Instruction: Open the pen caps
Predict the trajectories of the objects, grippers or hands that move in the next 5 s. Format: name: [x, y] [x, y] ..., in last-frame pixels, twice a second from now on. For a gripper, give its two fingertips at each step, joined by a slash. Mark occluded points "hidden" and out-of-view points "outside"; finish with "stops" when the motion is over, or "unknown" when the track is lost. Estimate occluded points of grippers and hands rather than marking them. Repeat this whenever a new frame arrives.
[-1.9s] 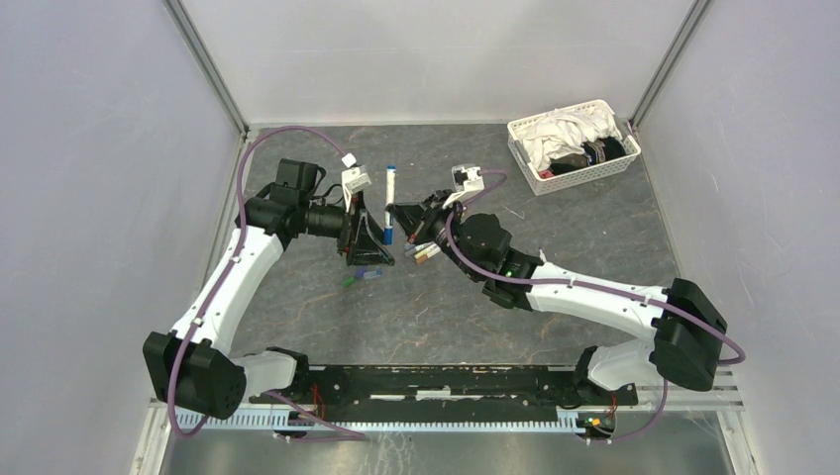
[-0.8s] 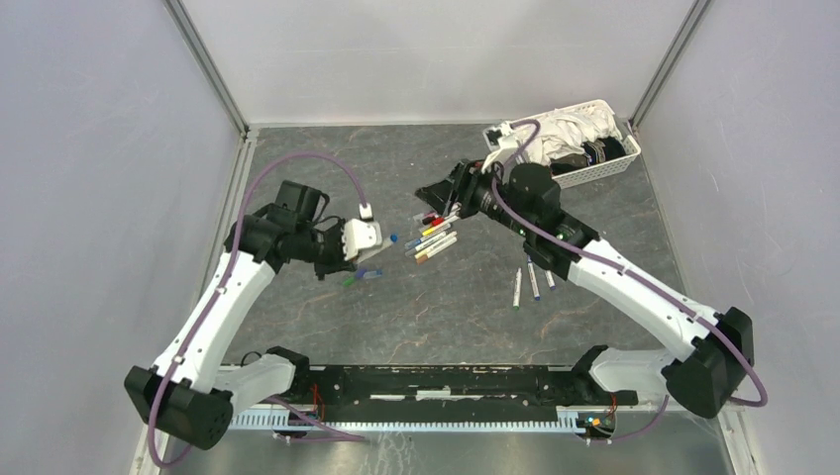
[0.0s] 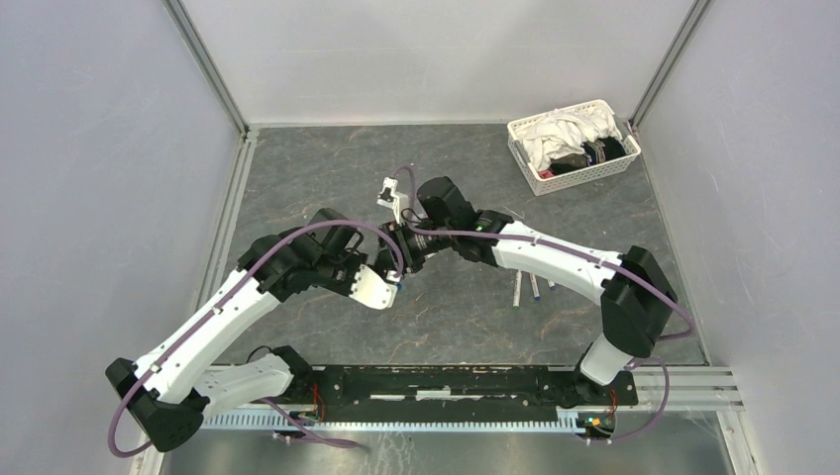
white marker with blue end: hidden [388, 281] [399, 282] [429, 285] [473, 286] [530, 257] [543, 272] stops
robot's left gripper: [347, 266]/[347, 266] [351, 257]/[346, 274] [360, 268]/[358, 274] [374, 268]/[372, 274] [336, 253]/[335, 258] [363, 261]/[364, 265] [360, 256]/[366, 269] [353, 209]/[370, 238] [335, 199]/[357, 227] [309, 179]/[337, 207] [302, 176]/[332, 202]
robot's right gripper: [368, 284]/[379, 278] [371, 286]/[372, 286] [383, 291]/[384, 290] [402, 292]/[403, 290] [459, 307]/[461, 306] [525, 261]/[529, 260] [542, 266]/[546, 266] [537, 270]/[544, 269] [543, 272]/[544, 272] [554, 271]/[555, 271] [510, 239]/[531, 237]

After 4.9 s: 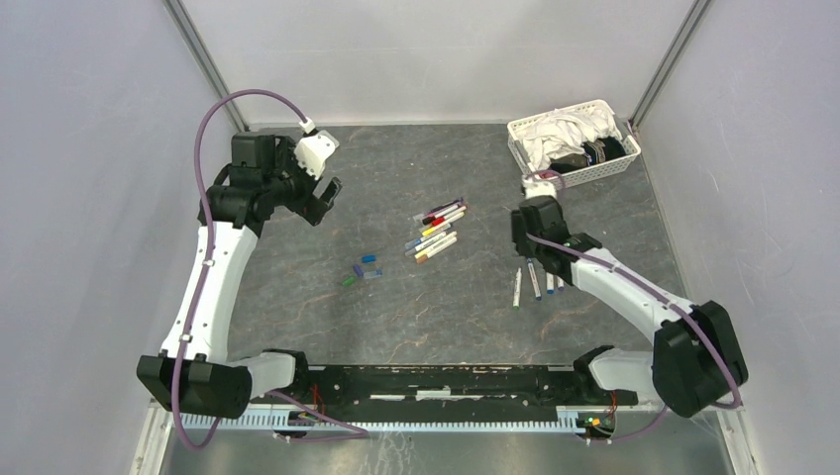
white marker with brown end: [440, 247] [440, 247] [440, 247] [440, 247] [440, 247] [453, 253] [459, 258] [463, 263] [429, 237] [395, 217] [376, 207]
brown pen cap: [421, 258] [421, 258] [421, 258] [421, 258] [421, 258] [441, 270] [450, 278] [467, 285] [434, 264] [398, 249] [377, 239]
robot's left gripper: [302, 176]/[332, 203] [311, 184]/[339, 212] [315, 197]/[342, 224] [316, 201]/[342, 229] [313, 213]/[336, 244] [310, 209]/[331, 241] [316, 223]/[338, 253] [320, 216]/[345, 245] [343, 224]/[362, 250] [369, 230]/[378, 251] [375, 235]/[379, 250]
robot's right gripper: [517, 242]/[537, 240] [441, 239]/[462, 235] [448, 240]/[463, 238] [437, 238]/[455, 235] [440, 237]/[454, 235] [451, 246]/[464, 244] [457, 251]/[467, 249] [468, 261]/[468, 261] [430, 226]/[430, 226] [391, 207]/[391, 207] [377, 197]/[377, 197]

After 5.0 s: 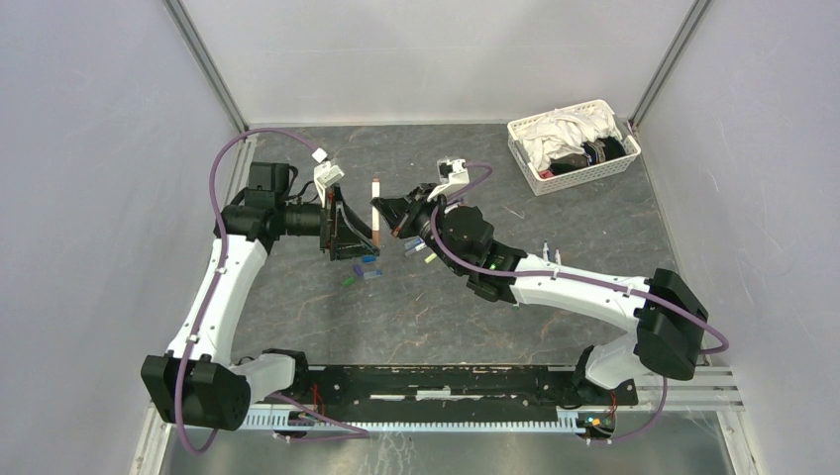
white marker with brown end: [375, 206] [373, 209] [371, 228] [374, 251] hidden hidden hidden hidden hidden hidden [404, 287]
brown pen cap: [375, 239] [370, 239] [361, 248] hidden hidden hidden hidden hidden hidden hidden hidden
robot's left gripper: [375, 235]/[379, 250] [377, 246]/[377, 246] [363, 255]/[363, 255] [356, 265]/[356, 265] [361, 273]/[361, 273] [362, 274]/[362, 274] [367, 264]/[362, 284] [374, 282]/[371, 290] [377, 283]/[373, 294] stops
robot's right gripper: [377, 198]/[377, 198] [374, 201]/[374, 201] [378, 209]/[392, 204] [400, 214]/[413, 209] [398, 253]/[408, 247] [388, 273]/[395, 268] [387, 289]/[388, 288] [398, 296]/[399, 295] [399, 298]/[399, 297] [398, 298]/[399, 294] [385, 297]/[387, 291]

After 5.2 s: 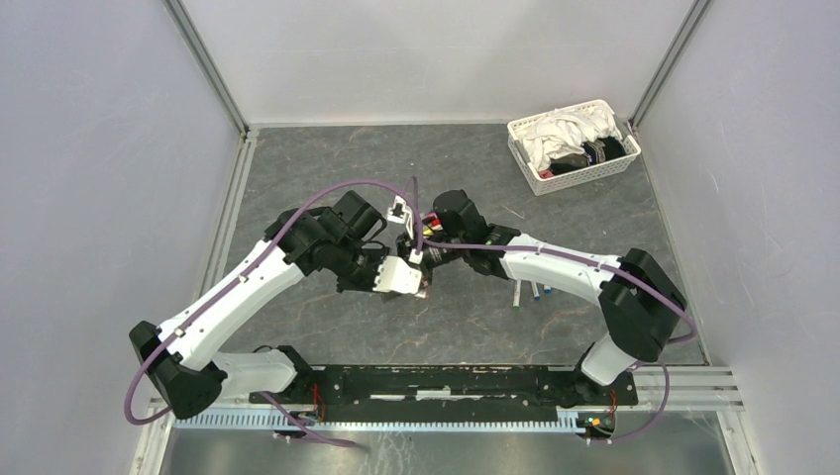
white marker with brown end: [404, 287] [440, 292] [487, 286] [534, 256] [559, 269] stops
white marker with pale yellow end: hidden hidden [448, 244] [448, 244] [448, 244] [448, 244] [448, 244] [448, 244] [448, 245] [452, 257] [458, 272]
pale yellow pen cap: hidden hidden [429, 258] [429, 258] [429, 258] [429, 258] [429, 258] [429, 258] [430, 259] [434, 268] [440, 279]
robot's left gripper: [375, 286]/[375, 287] [337, 253]/[337, 254] [363, 259]/[363, 260] [376, 260]/[377, 265] [375, 230]/[382, 250] [338, 181]/[362, 210] [335, 182]/[361, 210] [327, 184]/[356, 211] [334, 199]/[361, 226] [336, 204]/[362, 230] [338, 205]/[363, 232]
robot's right gripper: [385, 295]/[385, 294] [442, 309]/[443, 308] [470, 281]/[471, 280] [535, 246]/[537, 247] [549, 252]/[551, 252] [554, 251]/[557, 251] [552, 254]/[559, 255] [477, 221]/[499, 218] [449, 235]/[469, 229] [457, 246]/[472, 240] [461, 262]/[481, 251]

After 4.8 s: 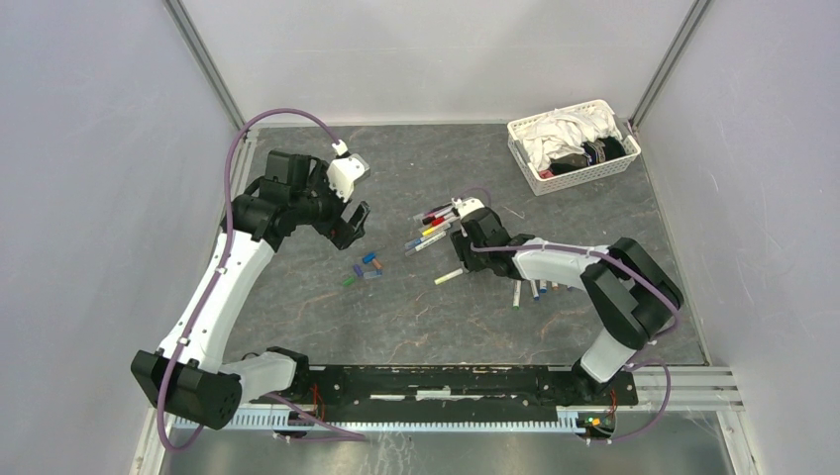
white marker with pale yellow end: [458, 272] [458, 273] [457, 272] [461, 281] [452, 290] [439, 296] [418, 298] [416, 299] [423, 301] [465, 296] [508, 276]
pale yellow pen cap: [440, 279] [440, 279] [439, 276] [438, 273] [429, 278] [416, 282] [394, 286] [391, 289] [389, 288] [367, 262] [360, 251]
robot's left gripper: [337, 204]/[363, 231] [338, 207]/[364, 234] [338, 208]/[363, 235] [339, 213]/[363, 240] [348, 222]/[367, 251] [375, 264]/[380, 297] [391, 288]/[390, 301] [391, 297]/[391, 299] [389, 294]/[389, 295] [354, 260]/[354, 261] [360, 249]/[360, 250]
robot's right gripper: [463, 260]/[479, 253] [450, 269]/[465, 252] [450, 275]/[458, 262] [460, 282]/[466, 275] [469, 286]/[469, 286] [428, 291]/[428, 291] [417, 295]/[417, 295] [406, 300]/[407, 294] [402, 297]/[402, 297] [451, 313]/[451, 313] [516, 261]/[516, 261]

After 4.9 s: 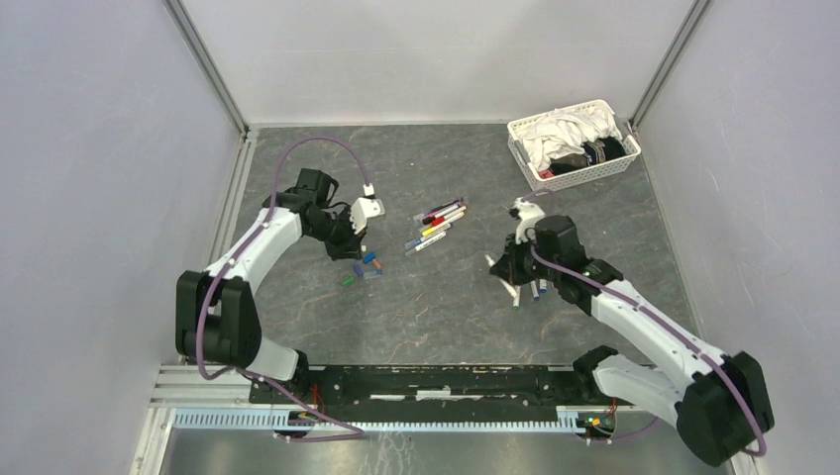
white marker with pale yellow end: [501, 277] [527, 274] [541, 273] [547, 272] [553, 271] stops
pale yellow pen cap: [362, 248] [352, 259] [348, 268] [348, 268] [348, 268] [348, 268] [348, 268] [348, 268] [348, 268] [348, 268] hidden
white marker with grey cap: [427, 244] [427, 244] [427, 244] [427, 244] [427, 244] [428, 246] [429, 250] [431, 254] [432, 259] [418, 271] [405, 284]
robot's left gripper: [361, 254]/[361, 255] [355, 250]/[357, 253] [352, 247]/[362, 261] [330, 196]/[354, 217] [317, 175]/[346, 190] [319, 185]/[349, 201] [322, 193]/[350, 210] [322, 194]/[350, 211] [323, 197]/[350, 214] [340, 236]/[354, 262] [370, 264]/[368, 293]
robot's right gripper: [493, 270]/[493, 270] [539, 259]/[539, 259] [538, 263]/[538, 263] [533, 261]/[543, 262] [496, 241]/[514, 237] [438, 243]/[452, 229] [418, 246]/[428, 232] [429, 256]/[435, 247] [441, 263]/[445, 257] [431, 275]/[431, 275] [415, 287]/[415, 287]

